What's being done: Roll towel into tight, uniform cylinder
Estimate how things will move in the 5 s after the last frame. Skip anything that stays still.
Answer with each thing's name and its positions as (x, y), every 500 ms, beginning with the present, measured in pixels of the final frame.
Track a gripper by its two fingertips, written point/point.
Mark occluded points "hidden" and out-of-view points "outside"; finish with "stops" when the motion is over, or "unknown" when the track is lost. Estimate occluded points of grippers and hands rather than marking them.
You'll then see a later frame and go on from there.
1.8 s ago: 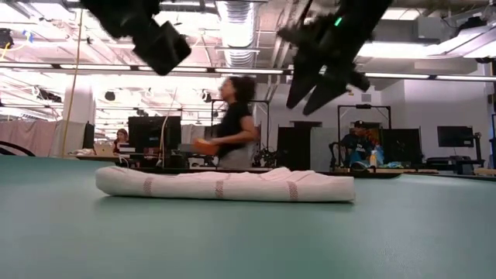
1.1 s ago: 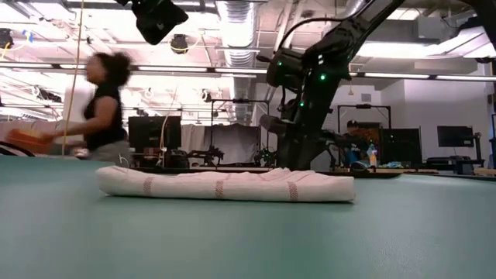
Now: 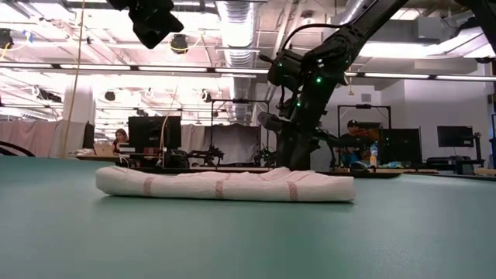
white towel with red stripes: (226, 184) (226, 184) (225, 184) (234, 182) (244, 180) (255, 181) (274, 182) stops
robot's left gripper: (186, 24)/(178, 6) (186, 23)/(178, 5) (186, 24)/(179, 5) (187, 24)/(179, 5) (185, 23)/(177, 5) (186, 22)/(177, 4) (192, 33)/(186, 16) (223, 50)/(212, 30) (297, 85)/(289, 65) (318, 141)/(317, 129) (284, 190)/(276, 183)
robot's right gripper: (275, 159)/(289, 163) (274, 163)/(288, 166) (272, 170)/(280, 172) (281, 156)/(282, 156) (306, 138)/(307, 138) (347, 151)/(347, 151) (375, 172)/(379, 169) (371, 168)/(388, 157) (362, 164)/(379, 156) (373, 178)/(391, 170) (364, 179)/(382, 172)

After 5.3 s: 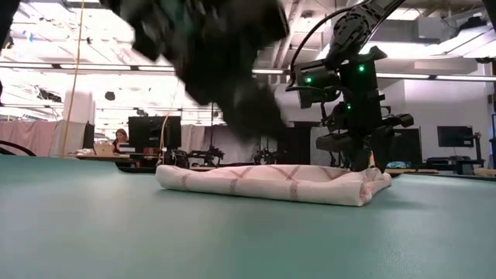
white towel with red stripes: (274, 182) (274, 183) (271, 183) (266, 183) (261, 183) (259, 182) (260, 182) (264, 182) (267, 181) (271, 181) (272, 181)
robot's left gripper: (295, 130)/(286, 114) (323, 137)/(323, 137) (302, 195)/(302, 195) (235, 238)/(235, 238) (185, 217)/(185, 217) (155, 190)/(155, 190) (151, 192)/(151, 192) (140, 188)/(140, 188) (130, 172)/(130, 172) (203, 135)/(200, 134) (218, 141)/(202, 140)
robot's right gripper: (364, 179)/(381, 172) (360, 180)/(378, 173) (356, 180)/(374, 173) (367, 179)/(382, 171) (343, 128)/(343, 125) (374, 172)/(360, 161) (366, 169)/(362, 166) (332, 102)/(332, 102) (372, 162)/(371, 162) (384, 181)/(384, 181) (377, 182)/(377, 181)

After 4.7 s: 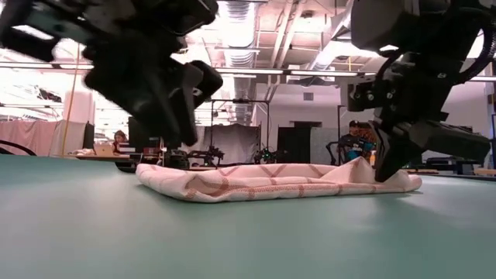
white towel with red stripes: (272, 181) (272, 181) (272, 181) (273, 181) (273, 181) (273, 181) (273, 181) (273, 181) (273, 181) (268, 176) (263, 173)
robot's left gripper: (199, 133)/(185, 130) (220, 142)/(203, 143) (226, 143)/(214, 148) (231, 169)/(219, 181) (210, 178)/(201, 187) (200, 178)/(196, 182) (206, 168)/(203, 170) (207, 168)/(200, 172) (193, 177)/(190, 180) (192, 151)/(192, 151) (174, 142)/(174, 142)
robot's right gripper: (380, 182)/(379, 181) (376, 182)/(376, 181) (372, 182)/(371, 181) (371, 182)/(370, 182) (370, 182)/(369, 182) (370, 182)/(370, 182) (370, 182)/(370, 182) (370, 183)/(370, 182) (370, 183)/(370, 182) (371, 183)/(371, 183) (382, 184)/(381, 183)

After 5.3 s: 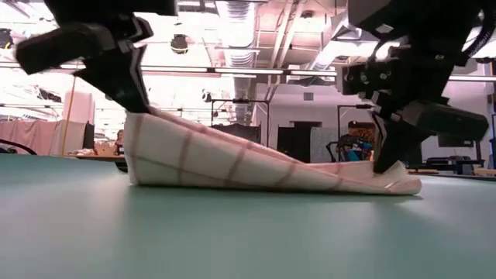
white towel with red stripes: (256, 166) (258, 170) (259, 172) (259, 172) (259, 171) (258, 168) (257, 165) (259, 167) (264, 171) (267, 173) (269, 174)
robot's left gripper: (154, 112)/(154, 112) (136, 128)/(136, 128) (138, 126)/(138, 126) (135, 127)/(135, 127) (134, 127)/(134, 127) (135, 128)/(135, 128) (137, 128)/(137, 128) (139, 129)/(139, 129) (135, 132)/(135, 132) stops
robot's right gripper: (378, 173)/(378, 172) (375, 165)/(375, 165) (385, 179)/(382, 177) (426, 160)/(410, 155) (416, 184)/(403, 173) (410, 186)/(401, 178) (388, 148)/(388, 147) (393, 137)/(393, 137) (435, 198)/(434, 197) (445, 159)/(433, 152) (449, 180)/(433, 168)

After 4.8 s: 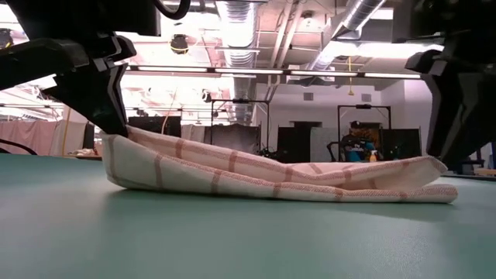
white towel with red stripes: (269, 174) (268, 174) (259, 173) (251, 181) (251, 181) (257, 180) (267, 178) (274, 179) (276, 184) stops
robot's left gripper: (133, 133)/(133, 133) (134, 133)/(134, 133) (121, 120)/(120, 120) (126, 102)/(106, 99) (167, 133)/(167, 133) (159, 167)/(159, 167) (148, 189)/(148, 189) (132, 196)/(132, 196) (124, 198)/(124, 198) stops
robot's right gripper: (447, 166)/(431, 157) (435, 179)/(422, 169) (413, 176)/(411, 175) (406, 168)/(405, 168) (399, 158)/(398, 158) (403, 157)/(402, 157) (363, 92)/(362, 92) (422, 143)/(422, 142) (460, 184)/(454, 181) (492, 197)/(462, 185) (475, 157)/(454, 152)

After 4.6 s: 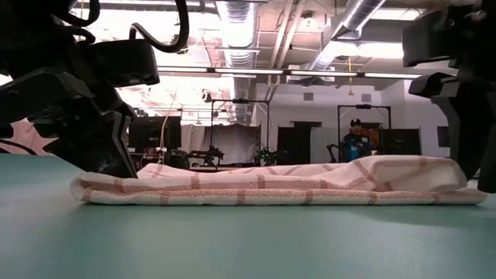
white towel with red stripes: (276, 184) (276, 184) (276, 184) (276, 184) (264, 185) (252, 186) (240, 188) stops
robot's left gripper: (124, 198)/(124, 198) (124, 198)/(124, 198) (124, 198)/(124, 198) (126, 197)/(126, 197) (127, 196)/(127, 196) (116, 199)/(116, 199) (154, 93)/(154, 93) (136, 206)/(136, 206) (81, 232)/(81, 232) (67, 236)/(67, 236) (73, 234)/(73, 234)
robot's right gripper: (494, 197)/(461, 185) (466, 151)/(448, 148) (467, 191)/(449, 180) (437, 181)/(429, 172) (407, 165)/(406, 164) (403, 168)/(402, 168) (428, 211)/(426, 210) (412, 165)/(399, 162) (423, 142)/(397, 137) (394, 189)/(371, 180) (383, 199)/(361, 191)

